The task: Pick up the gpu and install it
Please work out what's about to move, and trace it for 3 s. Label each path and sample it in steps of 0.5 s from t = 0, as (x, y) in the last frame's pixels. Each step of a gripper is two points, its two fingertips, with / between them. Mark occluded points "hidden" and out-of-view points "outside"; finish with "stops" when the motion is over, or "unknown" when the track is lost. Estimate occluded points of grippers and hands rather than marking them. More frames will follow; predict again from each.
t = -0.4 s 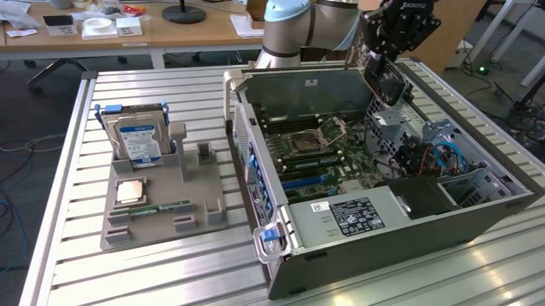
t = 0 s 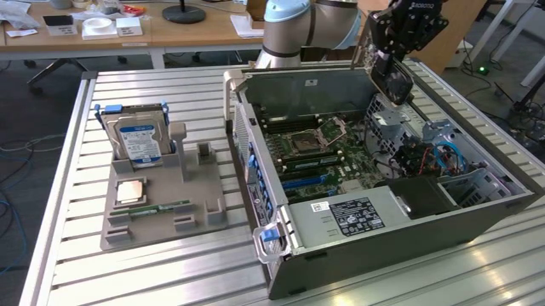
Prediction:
graphics card: (387, 75) (391, 74) (395, 73) (398, 73) (400, 74) stops
gripper: (391, 71)/(383, 71) (397, 70)/(389, 71) (399, 70)/(390, 71) (400, 70)/(392, 70) (404, 70)/(396, 70) stops

